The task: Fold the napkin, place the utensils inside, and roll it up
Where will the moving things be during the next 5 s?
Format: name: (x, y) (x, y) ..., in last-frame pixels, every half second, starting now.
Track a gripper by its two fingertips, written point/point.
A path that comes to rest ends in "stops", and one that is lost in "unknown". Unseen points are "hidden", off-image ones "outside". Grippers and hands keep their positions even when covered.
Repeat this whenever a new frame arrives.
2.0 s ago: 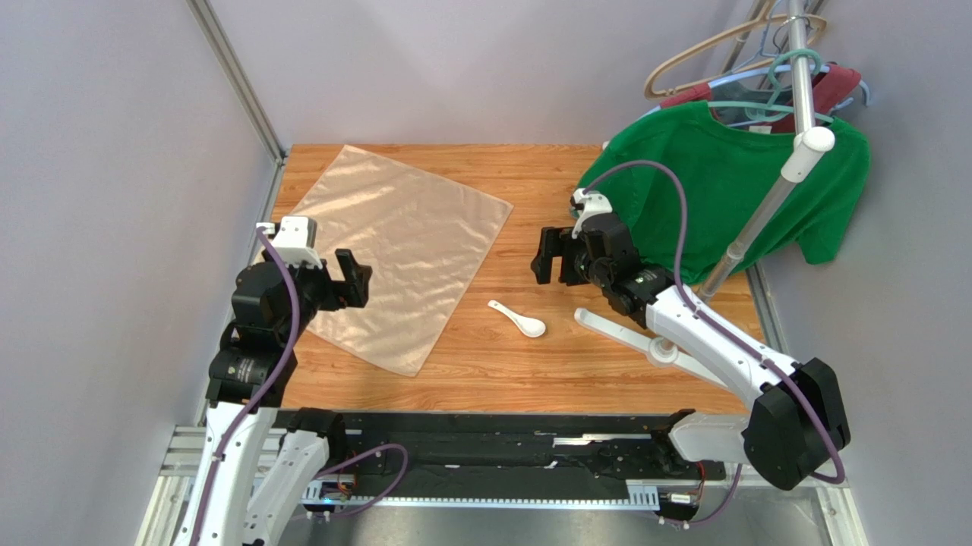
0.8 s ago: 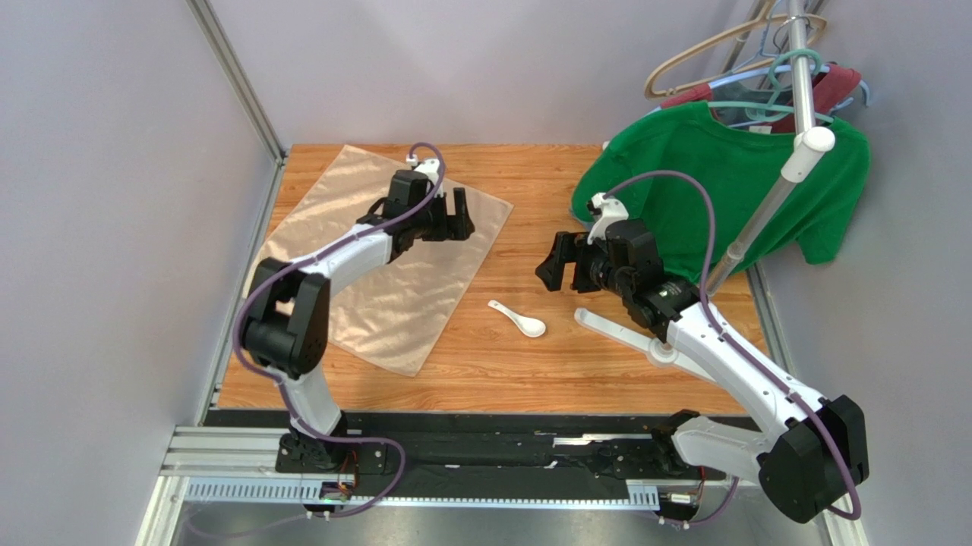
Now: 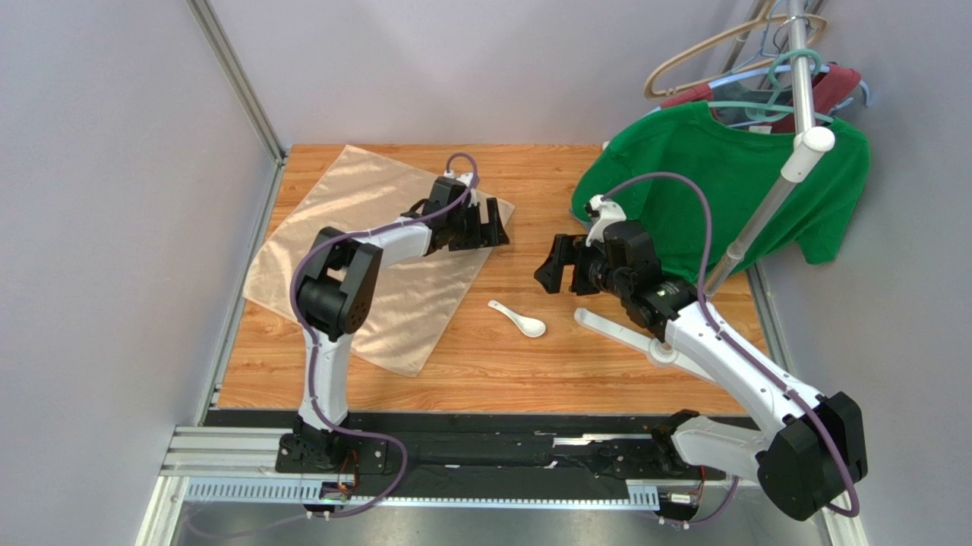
peach cloth napkin: (380, 256) (399, 256) (399, 256) (399, 256) (399, 256) (399, 256) (399, 256) (401, 259) (403, 264) (402, 260) (398, 253)
robot's left gripper: (479, 245)/(509, 241) (501, 246)/(529, 242) (499, 264)/(528, 273) (447, 327)/(466, 340) (437, 352)/(455, 363) (438, 367)/(452, 374) (440, 371)/(451, 376) (446, 371)/(450, 373) (457, 378)/(457, 378) (452, 351)/(452, 351) (431, 294)/(431, 294)
robot's right gripper: (537, 274)/(572, 271) (541, 276)/(577, 273) (548, 276)/(584, 274) (552, 288)/(587, 287) (558, 289)/(593, 287) (560, 290)/(595, 289) (562, 292)/(598, 292) stops

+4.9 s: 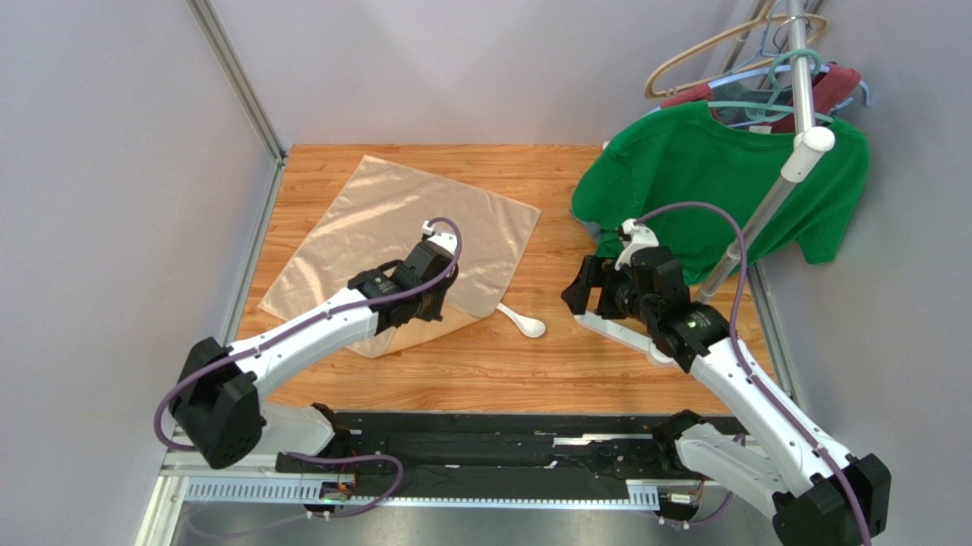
peach cloth napkin: (399, 255) (395, 245) (390, 236) (387, 231) (386, 229) (384, 226) (384, 221) stops
robot's left gripper: (432, 304)/(432, 304) (421, 251)/(421, 251) (399, 222)/(399, 222) (390, 196)/(390, 196) (375, 186)/(375, 186) (374, 178)/(374, 178) (373, 161)/(373, 161) (371, 161)/(371, 161) (371, 153)/(371, 153) (369, 153)/(369, 153) (360, 150)/(360, 150)
robot's right gripper: (564, 295)/(601, 295) (568, 273)/(607, 276) (566, 265)/(605, 269) (563, 261)/(601, 266) (563, 259)/(601, 266) (560, 263)/(597, 271) (553, 269)/(589, 276) (546, 270)/(581, 277) (540, 266)/(575, 274) stops

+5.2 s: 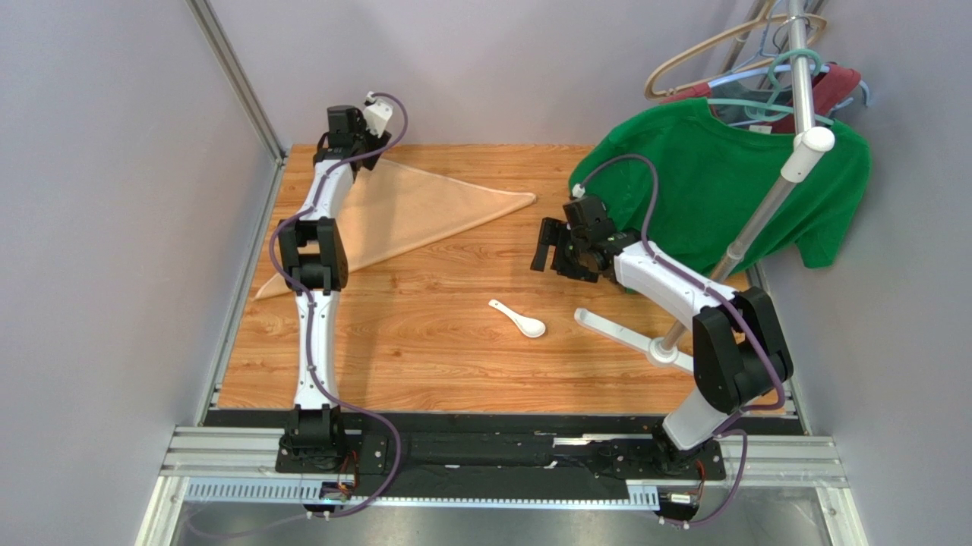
peach cloth napkin: (383, 217) (383, 217) (383, 217) (383, 217) (383, 217) (383, 217) (383, 217) (383, 217) (383, 218) (392, 227) (403, 242)
robot's left gripper: (353, 142)/(372, 153) (355, 148)/(378, 155) (370, 185)/(393, 185) (366, 206)/(391, 202) (359, 220)/(384, 219) stops
robot's right gripper: (534, 266)/(568, 274) (507, 253)/(537, 262) (470, 249)/(497, 263) (448, 241)/(465, 258) (441, 237)/(449, 251) (439, 230)/(444, 243) (440, 232)/(443, 241) (439, 234)/(441, 239) (440, 238)/(440, 238) (448, 249)/(448, 249) (455, 267)/(455, 267)

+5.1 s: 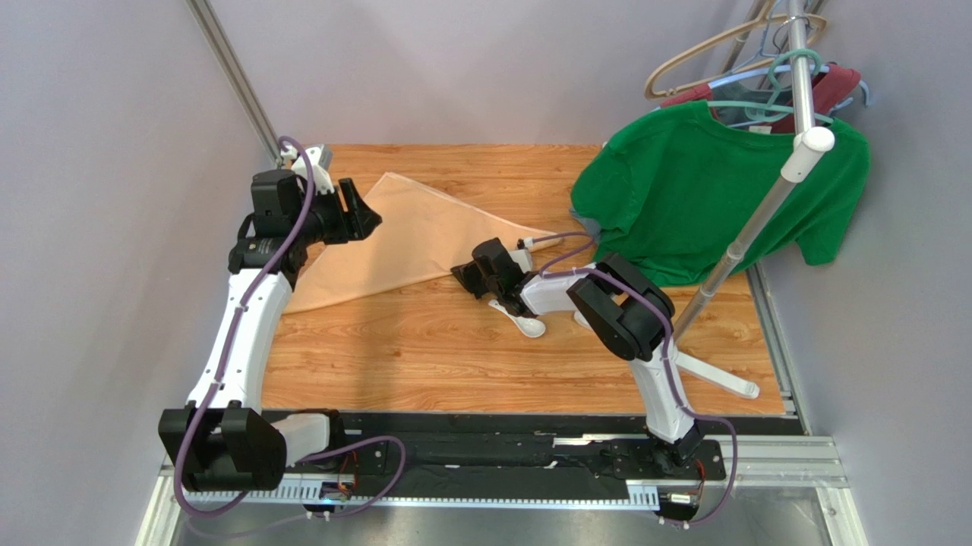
peach cloth napkin: (404, 244) (412, 261) (416, 268) stops
white ceramic spoon: (521, 320) hidden hidden (521, 320) (521, 320) (521, 320) (521, 320) (517, 325) (502, 317) (478, 294) (456, 294)
robot's left gripper: (356, 220)/(379, 217) (354, 220)/(377, 217) (354, 219)/(377, 217) (352, 218)/(378, 216) (331, 219)/(361, 218) stops
robot's right gripper: (456, 270)/(456, 270) (459, 292)/(459, 292) (454, 294)/(461, 305) (464, 303)/(489, 305) (499, 312)/(515, 297) (500, 323)/(513, 306) (504, 316)/(511, 306) (503, 319)/(504, 317) (494, 330)/(496, 327) (462, 289)/(462, 286) (434, 288)/(434, 285)

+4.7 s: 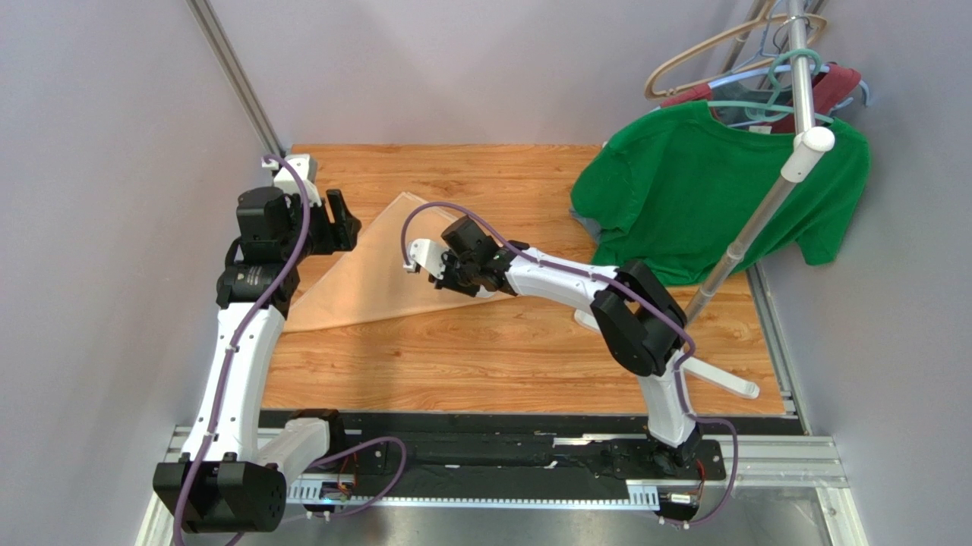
white ceramic spoon: (472, 288) (447, 298) (431, 302) (431, 300) hidden (430, 291) stops
robot's right gripper: (454, 284)/(455, 281) (427, 293)/(427, 290) (414, 300)/(414, 297) (414, 299)/(413, 296) (418, 299)/(418, 292) (422, 298)/(423, 287) (450, 254)/(456, 245) (543, 254)/(554, 254) (576, 267)/(587, 273) (567, 270)/(579, 279) (563, 271)/(574, 281)

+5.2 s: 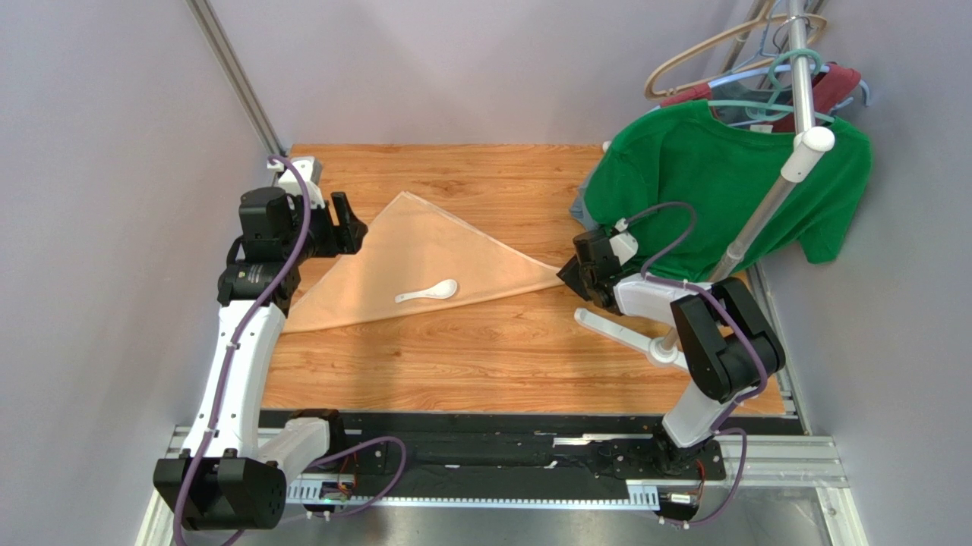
white ceramic spoon: (430, 291) (432, 291) (433, 291) (433, 291) (438, 293) (454, 294) stops
robot's right gripper: (562, 272)/(573, 281) (567, 277)/(572, 282) (569, 274)/(580, 283) (571, 276)/(579, 284) (578, 280)/(580, 282) (594, 279)/(594, 279) (549, 258)/(549, 258) (480, 257)/(480, 257) (433, 266)/(433, 266) (411, 263)/(411, 263) (396, 265)/(396, 265)

